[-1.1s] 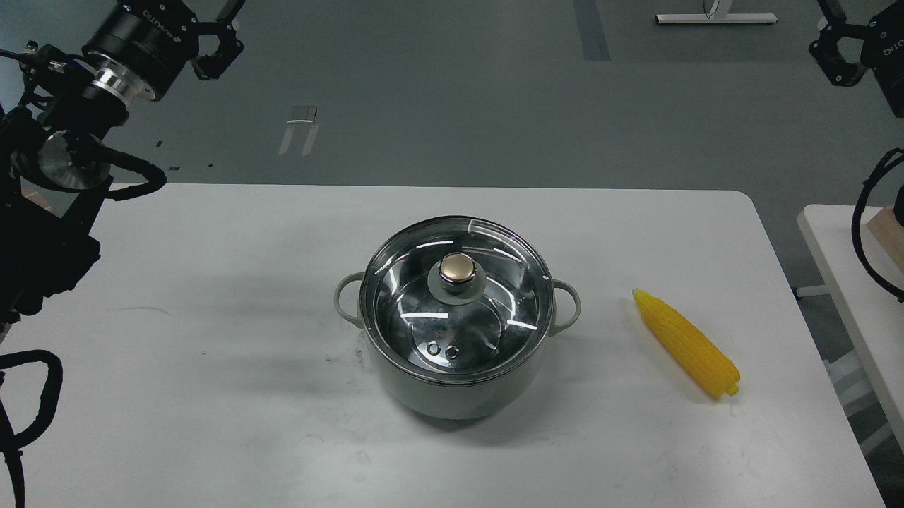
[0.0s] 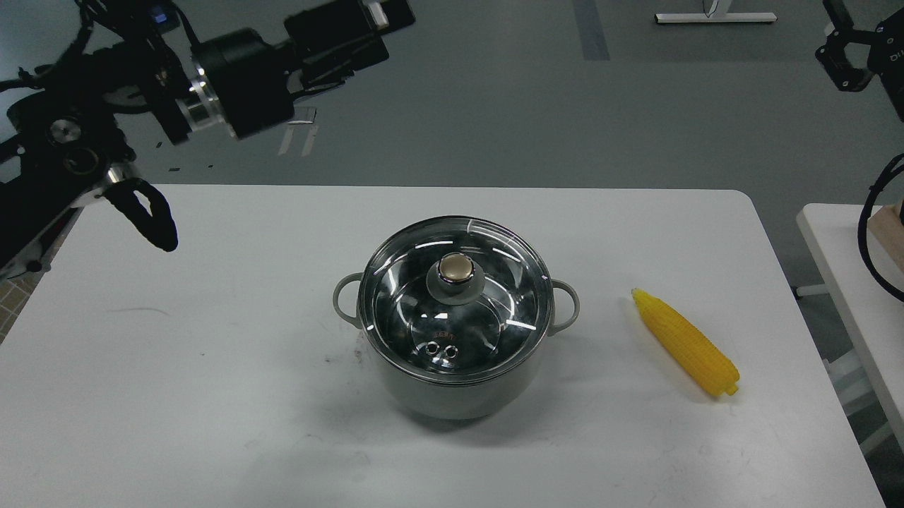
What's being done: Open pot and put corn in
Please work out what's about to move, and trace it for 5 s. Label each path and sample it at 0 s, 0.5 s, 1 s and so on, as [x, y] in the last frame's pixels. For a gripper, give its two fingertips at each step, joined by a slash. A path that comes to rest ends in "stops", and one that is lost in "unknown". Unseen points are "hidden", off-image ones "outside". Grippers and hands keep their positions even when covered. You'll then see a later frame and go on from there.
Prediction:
glass pot lid: [456, 298] [456, 298] [456, 298] [456, 298] [456, 292] [425, 246] [228, 197] [166, 296] [175, 317] [188, 322] [189, 324]
robot's left gripper: [419, 26]/[392, 55] [508, 244]/[477, 199] [504, 291]/[482, 249] [484, 284]/[460, 246] [473, 277]/[467, 267] [443, 219]/[436, 208] [219, 182]/[208, 173] [182, 270]/[172, 265] [186, 290]/[173, 286] [200, 306]/[170, 295] [192, 242]/[147, 234]
robot's right gripper: outside outside/[843, 2] outside outside outside outside/[839, 4] outside/[845, 6] outside/[839, 6] outside/[836, 10] outside/[836, 9] outside/[841, 49]

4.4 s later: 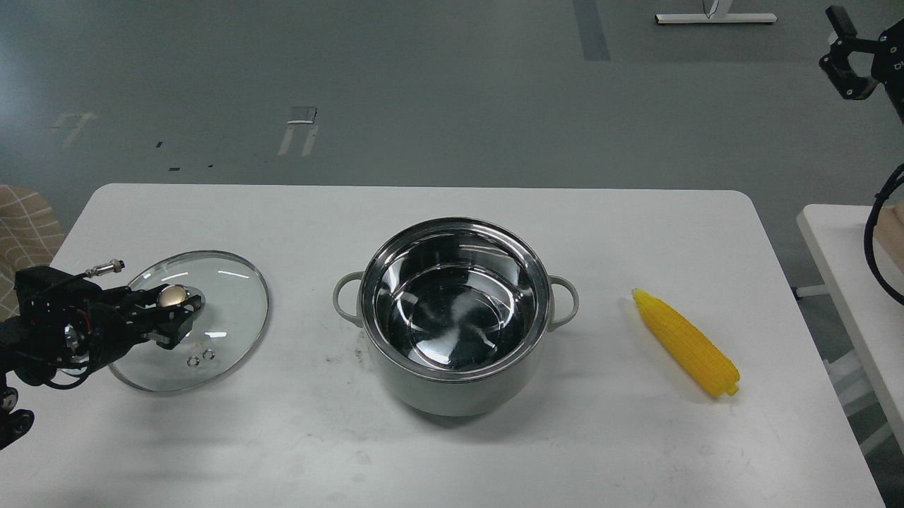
yellow corn cob: [688, 343] [688, 343] [688, 343] [688, 343] [688, 343] [688, 340] [695, 324] [649, 184] [496, 255] [465, 282] [463, 318]
robot's left gripper: [199, 304]/[170, 294] [198, 267]/[154, 256] [232, 18]/[199, 32] outside outside outside outside outside outside outside outside
robot's right gripper: outside/[836, 9] outside/[839, 43] [830, 31]/[819, 89] [689, 262]/[735, 251] [668, 353]/[708, 329] [665, 347]/[684, 337] [674, 328]/[674, 328] [642, 165]/[642, 165] [454, 275]/[459, 270] [440, 297]/[469, 268] [433, 277]/[471, 239]

